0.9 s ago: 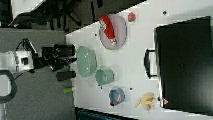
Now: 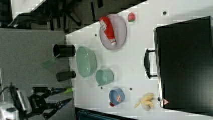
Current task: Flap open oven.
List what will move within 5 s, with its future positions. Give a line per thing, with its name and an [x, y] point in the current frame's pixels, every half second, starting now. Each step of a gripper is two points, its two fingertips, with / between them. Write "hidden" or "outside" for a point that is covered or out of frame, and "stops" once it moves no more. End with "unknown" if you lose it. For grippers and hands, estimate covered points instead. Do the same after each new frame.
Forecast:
oven door with black handle: [155, 63] [155, 63] [155, 63] [155, 63] [155, 63] [155, 63] [154, 63] [152, 63] [149, 62] stops
robot gripper: [72, 99]/[67, 90] [93, 87]/[89, 81] [113, 76]/[111, 73] [137, 73]/[135, 71] [158, 72]/[155, 71] [157, 70]/[155, 69] [154, 67]/[152, 67] [150, 66]/[148, 66] [144, 66]/[143, 66] [136, 65]/[135, 64] [127, 62]/[125, 62]

